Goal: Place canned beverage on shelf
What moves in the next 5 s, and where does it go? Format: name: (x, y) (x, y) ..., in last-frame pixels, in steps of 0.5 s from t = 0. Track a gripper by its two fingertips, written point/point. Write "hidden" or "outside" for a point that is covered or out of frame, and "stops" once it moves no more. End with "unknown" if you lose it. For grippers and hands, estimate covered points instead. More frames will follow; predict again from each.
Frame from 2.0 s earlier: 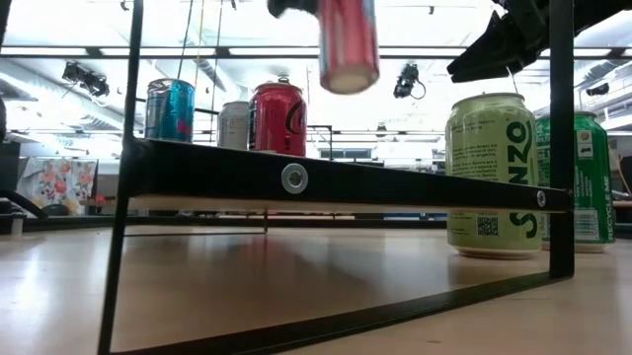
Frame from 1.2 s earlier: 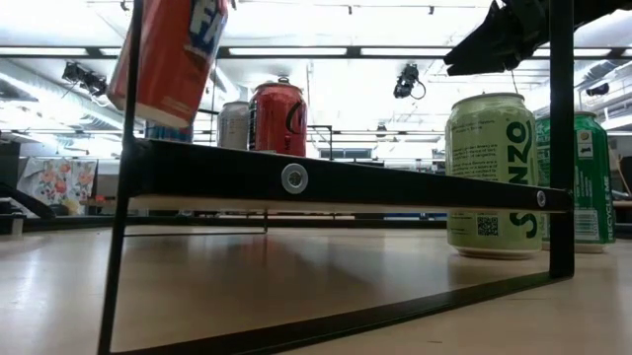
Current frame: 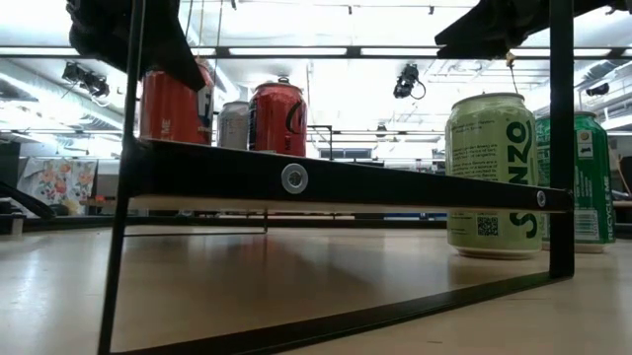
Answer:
red Fanta can: (176, 118) (195, 121) (200, 122) stops
red Fanta can: hidden hidden hidden hidden hidden hidden hidden hidden (432, 74) (418, 62) (404, 50)
green Sprite can: (573, 182) (573, 182) (573, 182) (573, 182) (573, 182) (574, 182) (580, 182) (587, 182) stops
robot's left gripper: (182, 94)/(203, 86) (198, 108)/(222, 91) (201, 102)/(224, 84) (219, 65)/(237, 45) (271, 10)/outside (290, 25)/(307, 7) (295, 30)/(309, 12) (307, 37)/(323, 19) (349, 44)/(373, 27) (381, 40)/(411, 16) (389, 56)/(420, 34)
robot's right gripper: (434, 41)/(437, 55) (434, 41)/(437, 54) (434, 41)/(437, 54) (435, 41)/(437, 55) (463, 89)/(452, 104) (473, 122)/(464, 130) (489, 164)/(476, 168) (457, 144)/(456, 150) (435, 50)/(426, 73) (421, 20)/(409, 46) (410, 12)/(397, 37)

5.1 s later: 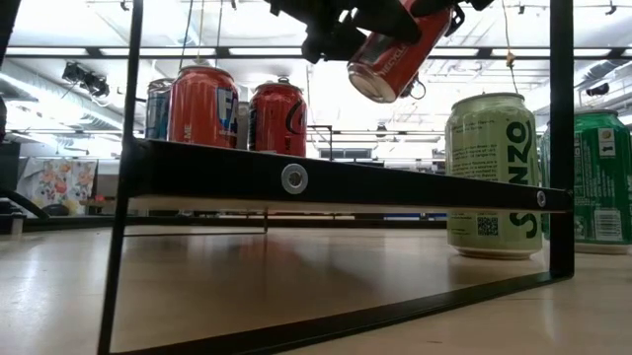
red Fanta can: (400, 46) (405, 40) (388, 35) (353, 49) (323, 48) (293, 46) (284, 49) (264, 60) (229, 66) (187, 68) (181, 69)
black metal-framed shelf: (331, 179) (331, 179) (331, 179) (331, 179) (314, 179) (298, 178) (291, 177) stops
robot's left gripper: (390, 57)/(420, 36) (394, 53)/(421, 28) (378, 45)/(411, 15) (342, 62)/(380, 28) (328, 41)/outside (297, 41)/outside (274, 47)/(321, 16) (257, 50)/(298, 24) (210, 84)/(239, 45) (189, 78)/(212, 50) (188, 85)/(211, 61)
robot's right gripper: (409, 12)/(396, 37) outside/(401, 30) outside (451, 3)/(433, 35) (451, 2)/(433, 35) (451, 7)/(433, 37) (451, 5)/(433, 35) (451, 5)/(432, 35) (453, 3)/(433, 34) outside/(428, 20) outside/(379, 16)

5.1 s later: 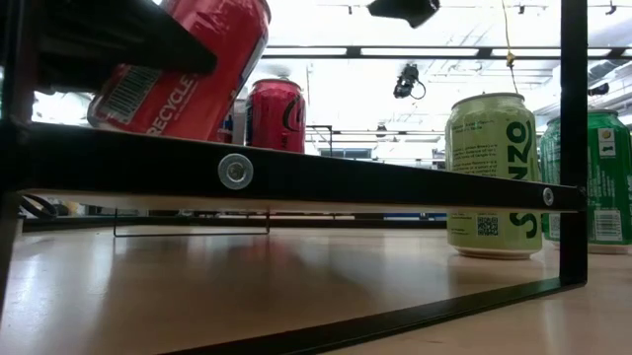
red Fanta can: (181, 69) (197, 55) (220, 39) (229, 41) (231, 39) (234, 40) (249, 62) (264, 77) (294, 93) (315, 112) (319, 113)
robot's left gripper: (187, 84)/(211, 60) (197, 65)/(223, 44) (218, 45)/(250, 23) (223, 46)/(259, 25) (224, 42)/(260, 19) (227, 45)/(267, 22) (241, 66)/(281, 47) (236, 44)/(269, 17) (219, 13)/outside outside outside
robot's right gripper: outside/(368, 10) outside outside outside outside outside outside/(248, 11) outside/(258, 22) (310, 34)/(279, 50) (329, 73)/(298, 84) (331, 71)/(300, 89)

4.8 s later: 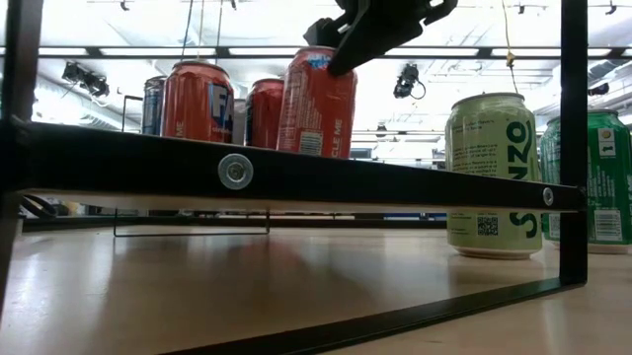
green Sprite can: (587, 182) (587, 182) (587, 182) (587, 182) (587, 182) (587, 182) (587, 182) (587, 182) (587, 182) (587, 182) (554, 147)
robot's left gripper: outside outside outside outside outside outside outside outside (223, 8)/outside stops
robot's right gripper: (331, 72)/(299, 87) (332, 62)/(301, 87) (327, 58)/(298, 86) (324, 46)/(296, 75) (368, 5)/(333, 38) (495, 55)/(435, 88) (561, 77)/(492, 96) (587, 92)/(525, 104) (617, 141)/(547, 149) (605, 166)/(540, 170) (574, 114)/(516, 130)

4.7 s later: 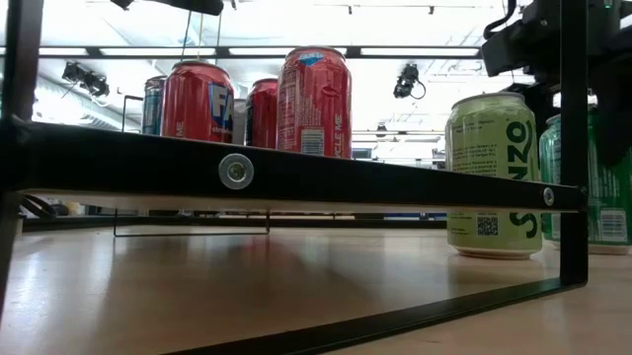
green Sprite can: (587, 182) (532, 124) (477, 65) (423, 6) (390, 2) (378, 1) (366, 0) (359, 0) stops
robot's left gripper: (223, 8)/outside (224, 3)/outside outside outside outside outside outside outside outside outside outside
robot's right gripper: (602, 169)/(540, 173) (556, 64)/(503, 88) outside/(466, 16) outside outside outside outside outside outside outside outside

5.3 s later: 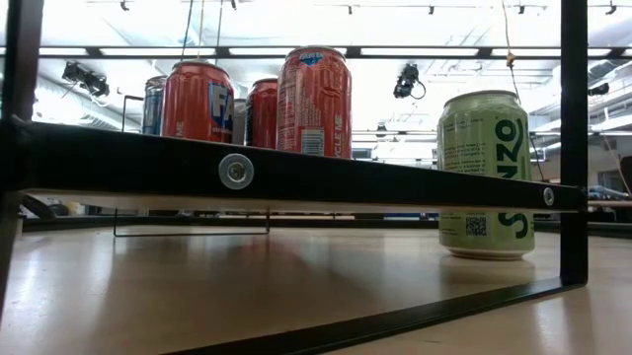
green Sprite can: hidden hidden (140, 10) (119, 22) (157, 46) (180, 77) (190, 86) (201, 86) (197, 74) (196, 70) (196, 69)
robot's left gripper: outside outside (146, 6)/outside (121, 24)/outside (146, 73)/(156, 45) (171, 121)/(194, 96) (177, 128)/(203, 106) (183, 140)/(211, 115) (185, 129)/(207, 111) (185, 124)/(211, 100) (172, 49)/(188, 4)

